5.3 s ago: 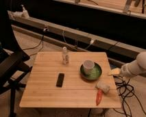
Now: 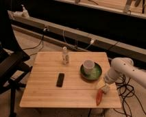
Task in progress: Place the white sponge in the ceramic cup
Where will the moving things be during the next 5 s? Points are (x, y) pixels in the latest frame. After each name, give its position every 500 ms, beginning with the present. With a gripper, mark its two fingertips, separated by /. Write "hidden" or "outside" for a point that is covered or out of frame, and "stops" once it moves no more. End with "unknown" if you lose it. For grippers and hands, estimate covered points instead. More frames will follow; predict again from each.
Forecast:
white sponge: (103, 87) (103, 87) (102, 88) (101, 88) (101, 88) (100, 88) (100, 88) (100, 88) (101, 88) stops
robot's right gripper: (99, 89)/(108, 85) (101, 88)/(108, 85) (92, 89)/(103, 85) (95, 88)/(107, 84) (97, 87)/(108, 85) (99, 86)/(106, 84) (98, 87)/(106, 84) (96, 86)/(108, 83) (96, 86)/(108, 82) (94, 90)/(105, 86) (96, 90)/(102, 87)

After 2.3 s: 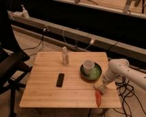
white sponge: (100, 88) (100, 88) (100, 88) (100, 88) (101, 88) (102, 88) (102, 88) (101, 86) (101, 84) (100, 82) (100, 81)
robot's right gripper: (99, 87)/(106, 84) (98, 87)/(105, 85) (96, 87)/(108, 84) (97, 86)/(109, 82) (95, 88)/(107, 84) (94, 90)/(103, 87) (96, 90)/(103, 87) (96, 86)/(103, 84) (96, 84)/(103, 81) (95, 83)/(102, 80) (99, 80)/(100, 80)

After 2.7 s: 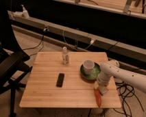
white sponge: (102, 89) (101, 87) (101, 85) (101, 83) (100, 82) (100, 80) (99, 78) (99, 77) (98, 75) (98, 73) (98, 72)
robot's right gripper: (96, 90)/(102, 87) (96, 89)/(103, 87) (96, 86)/(103, 84) (96, 82)/(103, 80) (96, 83)/(102, 81) (100, 77)/(100, 77) (99, 71)/(103, 71) (97, 72)/(102, 72) (97, 71)/(101, 70) (97, 70)/(101, 70) (96, 71)/(100, 70)

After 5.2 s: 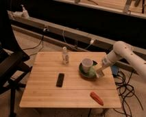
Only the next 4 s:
white sponge: (99, 72) (98, 70) (97, 69) (96, 67) (96, 65) (95, 64) (94, 62) (93, 61) (92, 59)
robot's right gripper: (96, 71)/(100, 70) (95, 69)/(96, 69) (99, 62)/(100, 62) (98, 56)/(99, 56) (96, 58)/(100, 58) (95, 58)/(99, 58) (93, 57)/(97, 57) (92, 59)/(97, 59) (91, 58)/(96, 57)

